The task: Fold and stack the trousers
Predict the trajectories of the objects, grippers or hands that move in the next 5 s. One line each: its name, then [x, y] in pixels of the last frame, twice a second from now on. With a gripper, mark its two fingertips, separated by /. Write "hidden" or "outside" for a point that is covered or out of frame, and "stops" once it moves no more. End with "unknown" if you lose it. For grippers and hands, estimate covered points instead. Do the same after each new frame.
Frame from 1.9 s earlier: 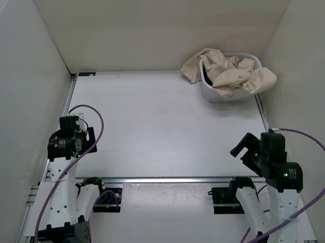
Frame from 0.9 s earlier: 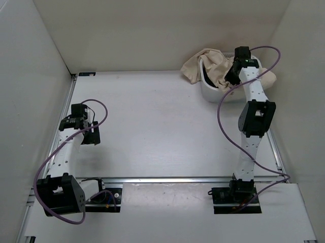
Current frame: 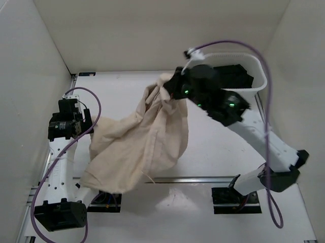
beige trousers: [142, 141] [156, 127] [141, 123] [135, 128] [137, 125] [135, 121] [162, 110] [159, 107] [164, 113] [163, 128] [157, 127]
robot's left gripper: [67, 133]/[86, 129] [66, 134]/[86, 130] [62, 134]/[82, 130] [83, 138]/[101, 137] [102, 164]/[118, 170] [106, 156]/[106, 156] [54, 91]/[54, 91] [40, 75]/[40, 74] [80, 80]/[96, 79] [115, 117]/[131, 124] [139, 148]/[148, 161]
robot's right gripper: [165, 84]/[165, 84] [160, 78]/[160, 78] [111, 142]/[123, 130] [164, 127]/[180, 130] [166, 144]/[181, 148] [176, 130]/[176, 130] [224, 94]/[224, 94] [237, 100]/[237, 100] [209, 90]/[227, 93] [225, 133]/[242, 143] [226, 138]/[235, 151]

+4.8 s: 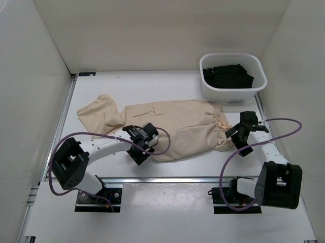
beige trousers: [157, 127] [157, 127] [137, 120] [128, 122] [142, 126] [147, 127] [151, 127] [152, 129] [151, 130] [152, 130] [158, 129]
robot's left gripper: [126, 149]/[137, 161] [148, 147]/[154, 155] [109, 114]/[109, 114] [109, 86]/[114, 87] [106, 96]/[122, 98] [107, 146]/[122, 151] [93, 130]/[94, 130] [66, 114]/[79, 111] [49, 119]/[66, 112] [58, 143]/[72, 134] [75, 132]/[77, 131]
robot's right gripper: [229, 138]/[239, 152] [228, 142]/[228, 142] [194, 113]/[194, 113] [195, 116]/[195, 116] [223, 114]/[223, 114] [229, 118]/[229, 118] [247, 123]/[247, 123] [238, 120]/[238, 120] [242, 123]/[242, 123] [245, 118]/[245, 118] [242, 118]/[242, 118]

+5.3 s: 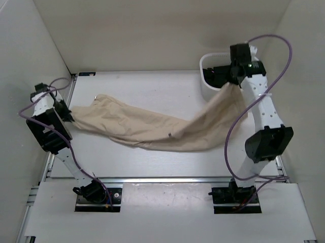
beige trousers: [165, 125] [164, 132] [162, 144] [159, 148] [157, 148] [155, 148] [153, 148] [153, 148] [153, 141] [153, 135] [155, 140]
robot's left gripper: [73, 121]/[73, 121] [45, 133]/[46, 133] [64, 170]/[64, 170] [52, 169]/[65, 155] [81, 108]/[96, 104] [79, 123]/[93, 119] [70, 96]/[85, 92] [85, 106]/[98, 102] [87, 103]/[87, 102] [60, 75]/[60, 75] [68, 138]/[70, 137]
robot's right gripper: [233, 82]/[233, 82] [261, 129]/[261, 129] [256, 162]/[256, 162] [266, 145]/[277, 163] [241, 125]/[252, 138] [237, 134]/[245, 147] [242, 122]/[251, 135] [237, 128]/[244, 137] [240, 129]/[240, 129] [256, 110]/[256, 110] [254, 134]/[254, 134]

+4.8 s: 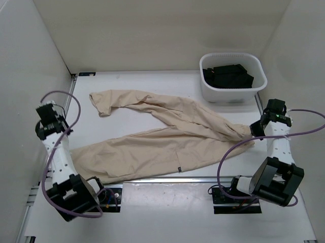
beige trousers: [155, 140] [155, 140] [155, 140] [155, 140] [155, 142] [157, 152] [151, 146] [157, 152] stops
robot's left gripper: [64, 132]/[64, 132] [74, 96]/[86, 93] [93, 110]/[104, 107] [104, 111]/[105, 111] [57, 105]/[58, 105] [53, 160]/[53, 160] [36, 127]/[36, 127] [55, 171]/[55, 171] [49, 181]/[56, 171] [54, 164]/[64, 152] [77, 173]/[87, 166]
robot's right gripper: [254, 134]/[254, 134] [252, 133]/[252, 133] [252, 132]/[252, 132] [251, 131]/[251, 131] [257, 121]/[257, 121] [258, 135]/[258, 135] [258, 116]/[258, 116] [258, 143]/[258, 143] [256, 139]/[263, 149] [225, 123]/[235, 128] [217, 141]/[221, 143]

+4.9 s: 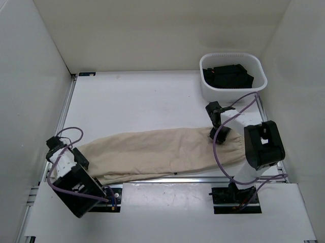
beige trousers: [157, 153] [158, 139] [158, 139] [157, 140] [158, 140] [160, 143] [146, 143] [137, 145] [135, 145] [135, 145] [145, 146]
robot's left gripper: [76, 175]/[86, 167] [78, 149]/[89, 146] [79, 149]/[89, 146] [79, 152]/[90, 149] [80, 154]/[91, 152] [85, 151]/[96, 149] [89, 151]/[100, 150] [89, 150]/[100, 150] [88, 150]/[100, 150] [76, 142]/[91, 140] [70, 146]/[85, 142]
robot's right gripper: [217, 141]/[221, 143] [217, 128]/[225, 134] [234, 130]/[245, 144] [234, 139]/[241, 151] [237, 141]/[237, 141] [247, 148]/[247, 148] [188, 114]/[188, 114] [141, 140]/[141, 140] [134, 146]/[151, 138] [180, 147]/[195, 151] [206, 147]/[206, 147]

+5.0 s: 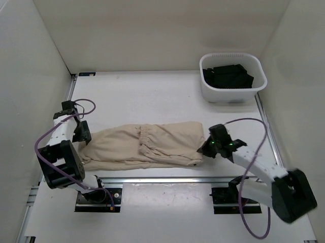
beige trousers: [143, 146] [158, 144] [137, 146] [140, 142] [141, 143] [142, 144] [139, 144] [137, 144] stops
robot's left gripper: [70, 147]/[86, 144] [68, 142]/[83, 138] [76, 145]/[90, 140] [97, 143]/[105, 139] [116, 143]/[118, 142] [115, 144]/[118, 143] [88, 138]/[98, 135] [104, 134]/[115, 134] [106, 149]/[116, 149] [108, 149]/[119, 149] [108, 150]/[119, 150]
robot's right gripper: [199, 150]/[199, 150] [199, 125]/[199, 125] [134, 143]/[134, 143] [140, 133]/[140, 133] [155, 115]/[155, 115] [118, 141]/[118, 141] [113, 137]/[124, 136] [160, 133]/[175, 137] [171, 130]/[171, 130] [171, 123]/[184, 130] [152, 141]/[164, 147]

